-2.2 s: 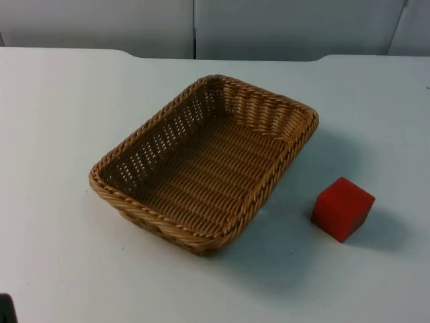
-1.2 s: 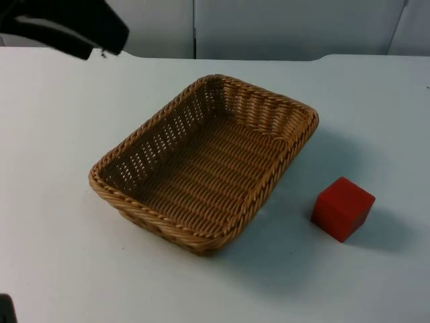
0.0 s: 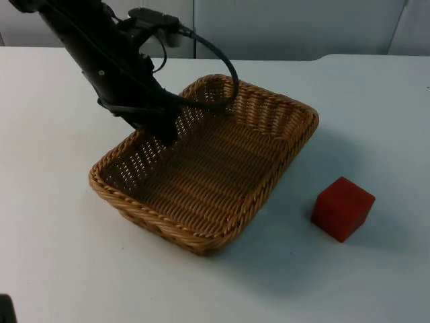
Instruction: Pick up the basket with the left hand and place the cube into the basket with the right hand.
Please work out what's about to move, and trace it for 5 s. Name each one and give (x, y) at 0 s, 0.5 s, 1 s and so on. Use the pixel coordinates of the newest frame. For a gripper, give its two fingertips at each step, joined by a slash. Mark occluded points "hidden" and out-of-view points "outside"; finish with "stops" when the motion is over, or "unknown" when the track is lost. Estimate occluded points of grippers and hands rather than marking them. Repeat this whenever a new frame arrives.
brown wicker basket: (204, 164) (200, 159) (186, 133) (186, 88) (184, 88) (185, 83) (186, 78) (187, 73) (187, 69) stops
left gripper: (143, 133)/(169, 144) (150, 134)/(159, 138) (144, 96)/(153, 100) (138, 52)/(147, 57) (137, 52)/(147, 56) (137, 47)/(147, 51) (138, 42)/(147, 47) (138, 37)/(147, 41) (138, 33)/(147, 37) stops

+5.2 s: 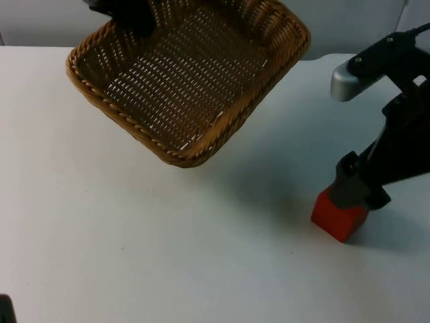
red cube: (343, 209) (343, 209) (344, 208) (399, 71) (292, 57) (229, 77) (202, 90) (194, 99) (191, 109) (189, 114) (188, 115)
right gripper: (337, 201)/(376, 205) (328, 211)/(364, 212) (318, 221)/(352, 219) (355, 80)/(395, 82) (261, 62)/(298, 65) (202, 87)/(235, 87) (175, 103)/(208, 105) (168, 116)/(201, 116) (160, 95)/(189, 101) (233, 31)/(259, 29) (362, 66)/(393, 78)

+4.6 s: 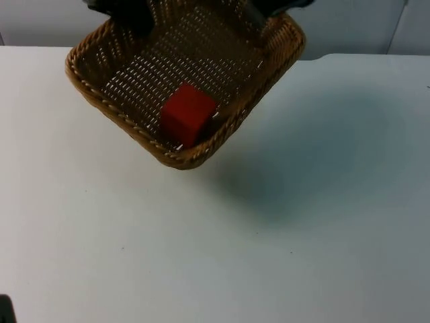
brown wicker basket: (185, 69) (185, 69) (185, 69) (185, 69) (188, 69) (204, 102) (208, 143) (204, 155) stops
red cube: (188, 115) (188, 115) (188, 115) (188, 115) (192, 114) (210, 145) (212, 181) (207, 191) stops
left gripper: (136, 31)/(146, 36) (136, 31)/(146, 36) (136, 31)/(146, 36) (136, 31)/(146, 36) (139, 31)/(148, 36) (155, 69)/(164, 74) (153, 111)/(180, 116) (136, 55)/(172, 63) outside outside outside
right gripper: (252, 17)/(277, 12) (389, 79)/(423, 94) outside outside outside outside outside outside outside outside outside

